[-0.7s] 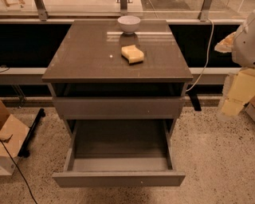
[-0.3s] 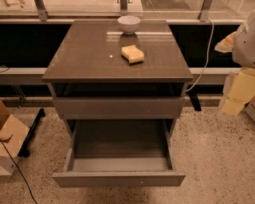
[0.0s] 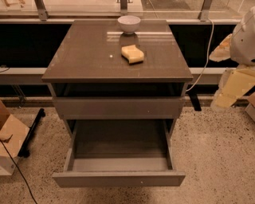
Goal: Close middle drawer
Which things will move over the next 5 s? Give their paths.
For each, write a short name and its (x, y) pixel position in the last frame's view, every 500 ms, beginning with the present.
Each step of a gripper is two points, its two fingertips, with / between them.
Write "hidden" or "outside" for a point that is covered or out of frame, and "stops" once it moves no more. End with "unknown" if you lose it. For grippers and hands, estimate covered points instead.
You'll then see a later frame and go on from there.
robot gripper: (210, 58)/(215, 108) (204, 86)/(207, 102) (202, 111)/(204, 115) (200, 128)/(202, 132) (196, 134)/(197, 139) (191, 141)/(193, 146) (185, 156)/(187, 161) (178, 175)/(180, 180) (175, 186)/(177, 191) (171, 189)/(173, 194) (164, 190)/(166, 194)

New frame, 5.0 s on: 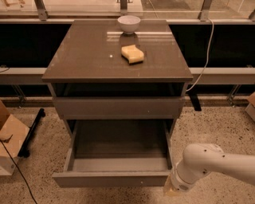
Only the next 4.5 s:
gray middle drawer: (119, 151) (119, 149) (119, 147) (119, 140) (120, 138) (120, 137) (120, 135) (120, 126) stops
robot gripper: (164, 190)/(166, 194) (161, 186)/(163, 191) (158, 182)/(160, 188) (157, 177)/(159, 182) (152, 171)/(153, 175) (147, 166)/(148, 170) (146, 160)/(146, 166) (150, 139)/(145, 174) stops

